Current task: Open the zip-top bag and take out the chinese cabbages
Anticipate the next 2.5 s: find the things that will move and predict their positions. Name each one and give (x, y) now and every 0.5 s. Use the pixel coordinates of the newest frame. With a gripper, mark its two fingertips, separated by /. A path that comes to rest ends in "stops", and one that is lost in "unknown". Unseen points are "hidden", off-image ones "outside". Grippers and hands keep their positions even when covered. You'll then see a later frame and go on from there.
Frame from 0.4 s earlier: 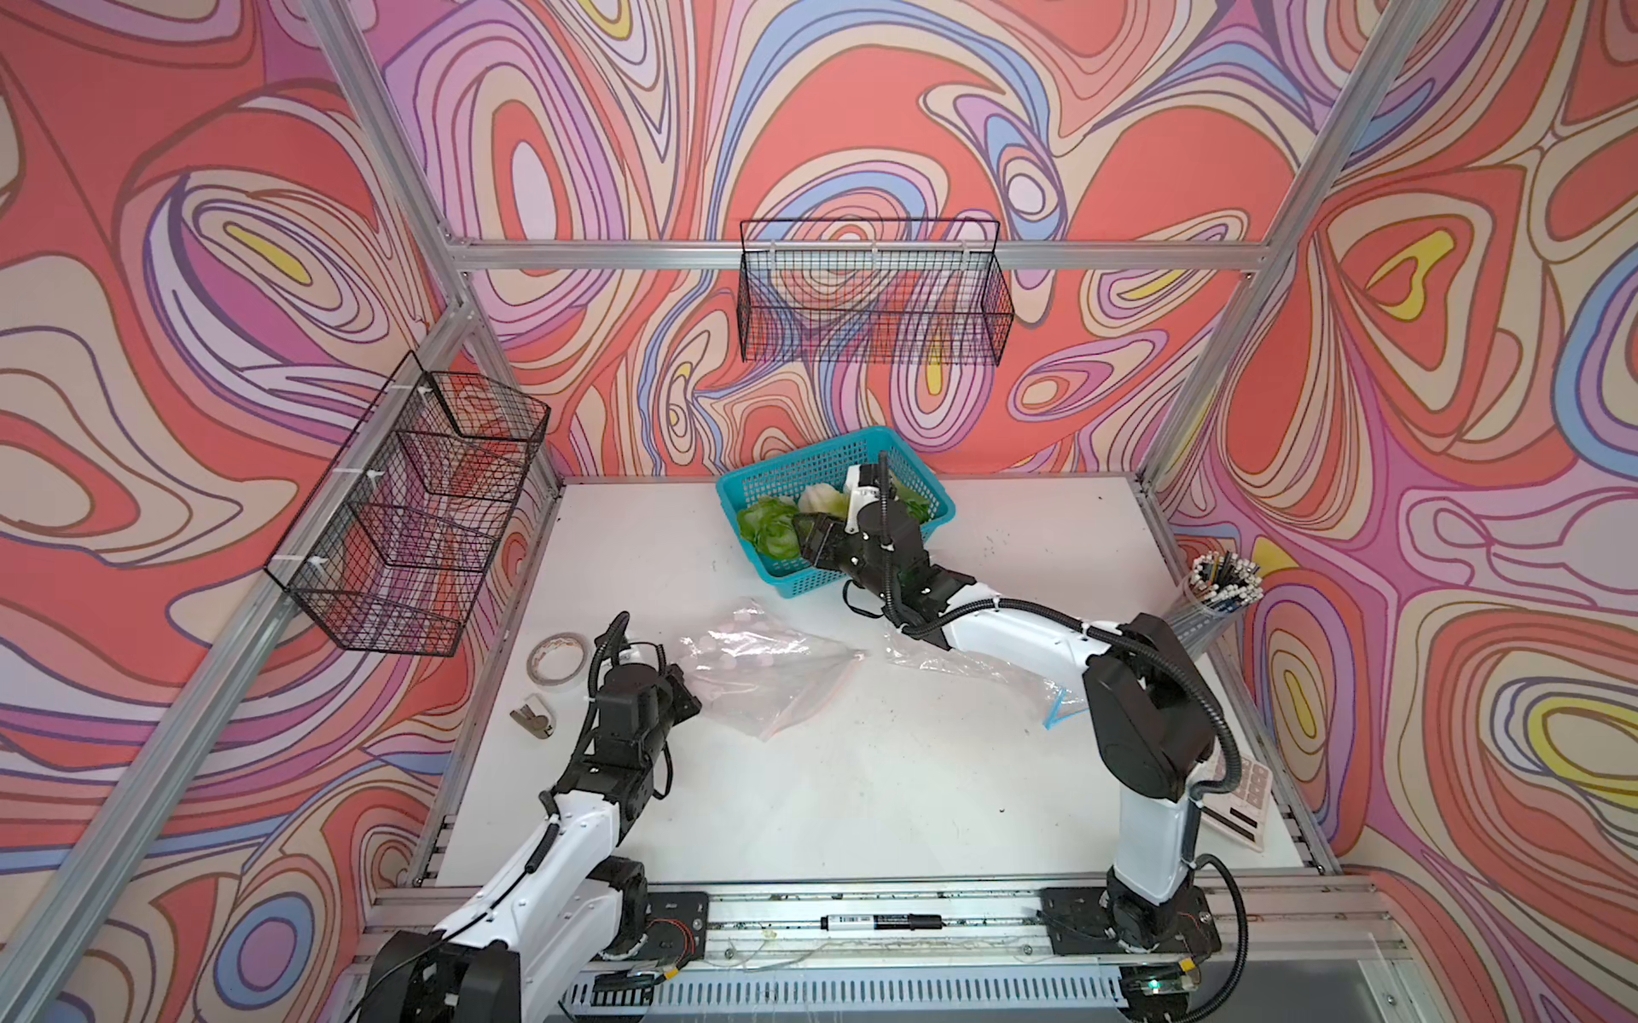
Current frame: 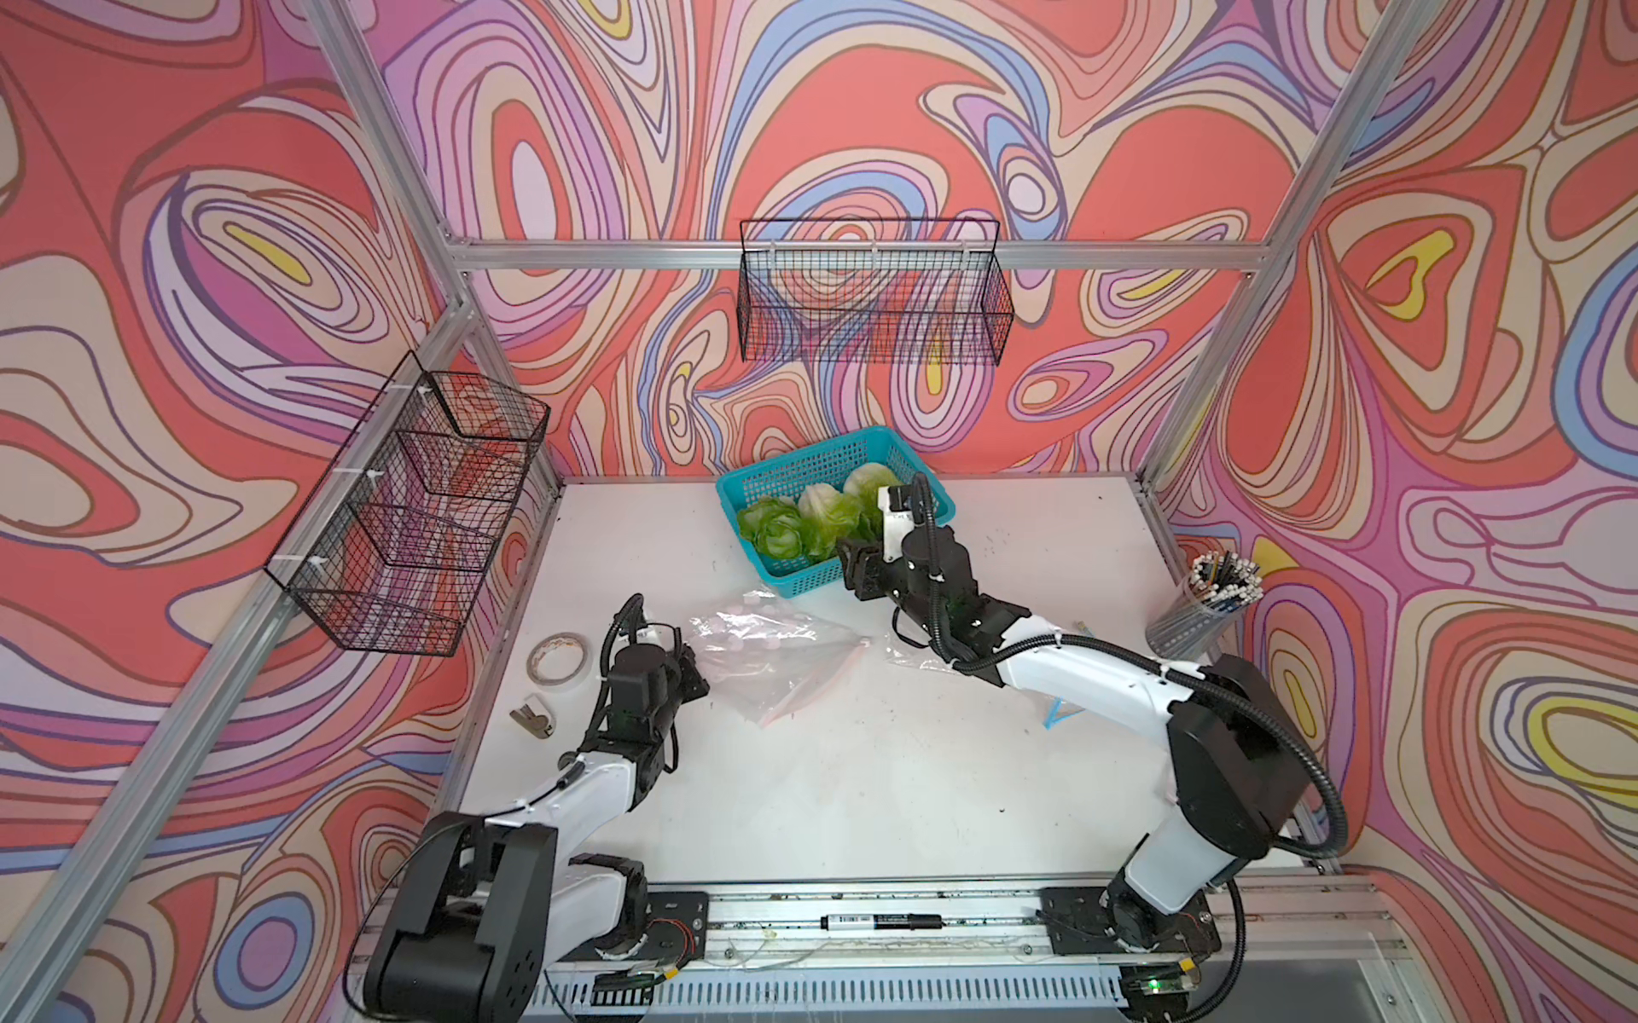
robot's left gripper: (685, 647)/(686, 647) (679, 631)/(711, 622) (642, 629)/(702, 612) (603, 645)/(671, 631) (618, 639)/(683, 634) (625, 614)/(687, 611)
robot's right gripper: (838, 540)/(874, 535) (928, 571)/(975, 560) (1021, 586)/(1074, 586) (1034, 607)/(1082, 609) (1031, 593)/(1089, 598) (1031, 594)/(1090, 599)

